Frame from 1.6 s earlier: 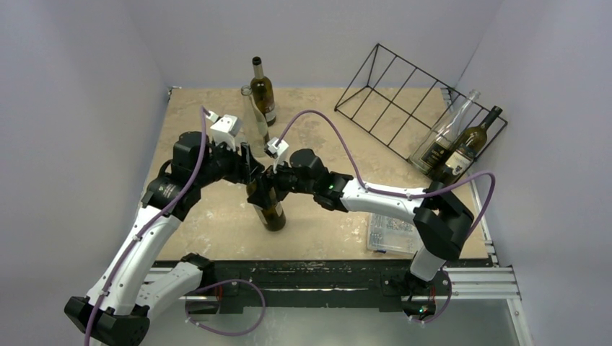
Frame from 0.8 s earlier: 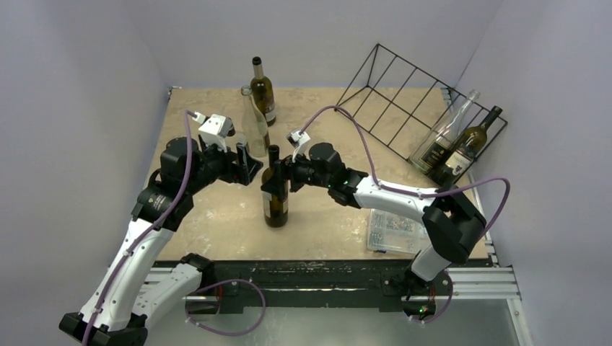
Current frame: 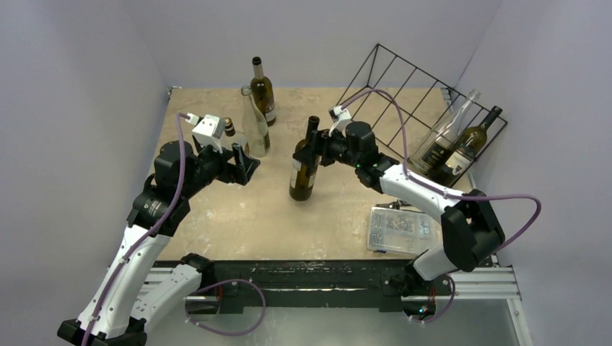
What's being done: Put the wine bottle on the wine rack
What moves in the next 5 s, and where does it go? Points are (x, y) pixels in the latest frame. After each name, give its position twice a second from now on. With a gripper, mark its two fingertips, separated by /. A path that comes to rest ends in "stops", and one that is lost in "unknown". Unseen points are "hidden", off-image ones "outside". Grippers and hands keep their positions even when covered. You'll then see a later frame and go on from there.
dark green wine bottle: (305, 162) (349, 137) (391, 120) (423, 116) (422, 118) stops
robot's right gripper: (294, 154)/(311, 150) (338, 122)/(357, 124) (391, 102)/(411, 112) (421, 98)/(440, 112) (418, 102)/(437, 116) (416, 105)/(433, 119) (414, 105)/(431, 120) (415, 104)/(432, 119) (418, 104)/(435, 118) (419, 102)/(438, 118) (420, 102)/(441, 118)

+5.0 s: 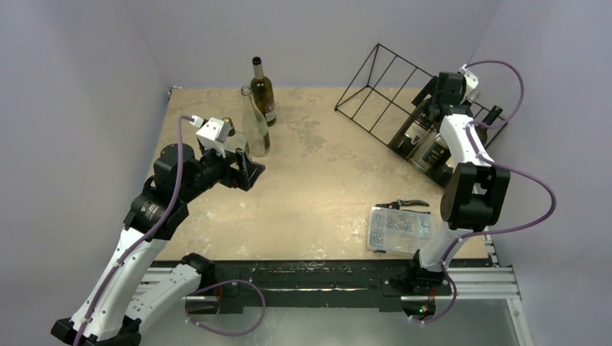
square clear bottle with black cap: (237, 151) (237, 151) (237, 151) (237, 151) (237, 151) (237, 151) (238, 152) (240, 155) (260, 165) (285, 178) (302, 190)
robot's left gripper: (242, 157)/(264, 167) (241, 157)/(263, 167) (236, 155)/(259, 163) (213, 156)/(242, 158) (203, 138)/(234, 134) (216, 131)/(240, 128) (226, 130)/(234, 130) (233, 135)/(241, 135) (251, 142)/(258, 143) (274, 150)/(280, 152) (295, 160)/(298, 163)
robot's right gripper: (421, 102)/(441, 118) (408, 105)/(431, 119) (366, 125)/(391, 134) (330, 152)/(354, 157) (338, 158)/(361, 156) (337, 169)/(359, 165) (336, 171)/(358, 167) (329, 176)/(351, 172) (320, 177)/(340, 173) (316, 180)/(335, 170) (312, 191)/(325, 174)

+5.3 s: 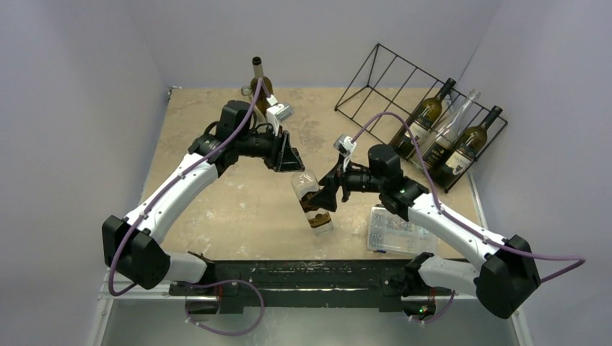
square clear bottle with black cap: (310, 197) (299, 200) (288, 204) (290, 199) (284, 193) (276, 188) (275, 193) (276, 193) (276, 193) (305, 171) (319, 173)
robot's left gripper: (302, 164)/(305, 167) (306, 169)/(307, 173) (310, 170)/(311, 174) (312, 163)/(313, 167) (308, 150)/(317, 162) (290, 145)/(312, 152) (266, 164)/(292, 169) (271, 177)/(292, 181) (277, 178)/(294, 181) (305, 159)/(319, 161) (318, 161)/(326, 165)
robot's right gripper: (308, 201)/(317, 184) (308, 214)/(311, 194) (303, 214)/(303, 201) (305, 202)/(305, 202) (313, 189)/(313, 189) (326, 168)/(326, 168) (321, 174)/(332, 173) (316, 179)/(331, 177) (314, 184)/(330, 180) (321, 189)/(328, 181) (329, 190)/(333, 178)

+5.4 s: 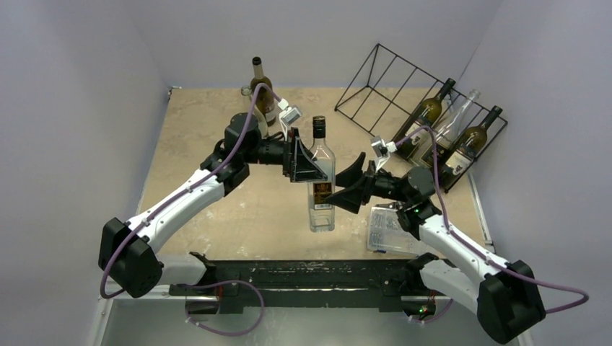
square clear bottle with black cap: (321, 180) (324, 183) (322, 183) (319, 182) (331, 168) (363, 129) (386, 110) (397, 102) stops
robot's left gripper: (325, 169)/(327, 177) (329, 172)/(330, 180) (324, 172)/(328, 180) (274, 160)/(294, 170) (240, 157)/(267, 169) (227, 165)/(255, 177) stops
robot's right gripper: (326, 199)/(327, 183) (318, 198)/(311, 186) (316, 194)/(311, 185) (311, 190)/(311, 184) (319, 167)/(331, 170) (352, 124)/(369, 132) (381, 99)/(397, 109) (392, 99)/(407, 108) stops

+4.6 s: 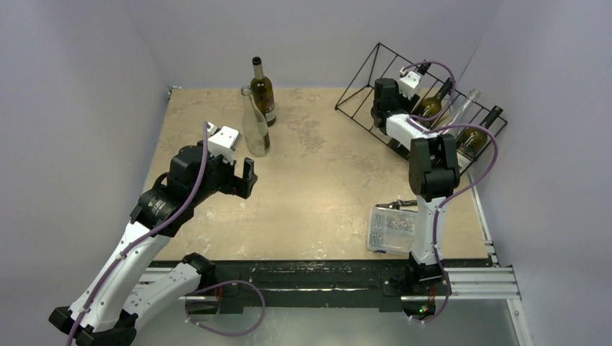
robot's left gripper: (229, 166)/(256, 177) (229, 166)/(257, 178) (231, 166)/(258, 178) (232, 166)/(258, 178) (224, 160)/(253, 168) (222, 147)/(252, 144) (234, 104)/(265, 101) (232, 88)/(263, 84) (229, 93)/(259, 89) (241, 100)/(255, 98) (248, 99)/(257, 99)
robot's right gripper: (394, 98)/(408, 108) (393, 98)/(409, 108) (390, 97)/(412, 109) (384, 87)/(410, 98) (336, 127)/(361, 126) (326, 125)/(348, 123) (319, 135)/(338, 135) stops

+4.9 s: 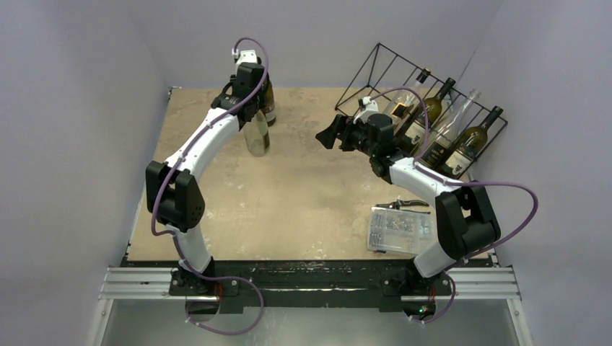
round clear wine bottle: (254, 125) (262, 135) (285, 150) (285, 158) (282, 164) (286, 172) (297, 175) (302, 177) stops
robot's left gripper: (248, 99)/(256, 98) (258, 107)/(266, 107) (285, 120)/(293, 122) (288, 128)/(296, 130) (281, 135)/(289, 137) (285, 139)/(292, 141) (295, 143)/(302, 144) (300, 143)/(307, 144) (298, 143)/(304, 144) (297, 143)/(304, 144) (291, 139)/(306, 141)
robot's right gripper: (317, 135)/(336, 135) (316, 136)/(335, 136) (317, 138)/(336, 138) (322, 133)/(341, 130) (319, 141)/(338, 137) (318, 153)/(333, 142) (294, 168)/(305, 152) (280, 176)/(295, 160) (281, 177)/(296, 160) (280, 176)/(293, 162) (285, 180)/(299, 167)

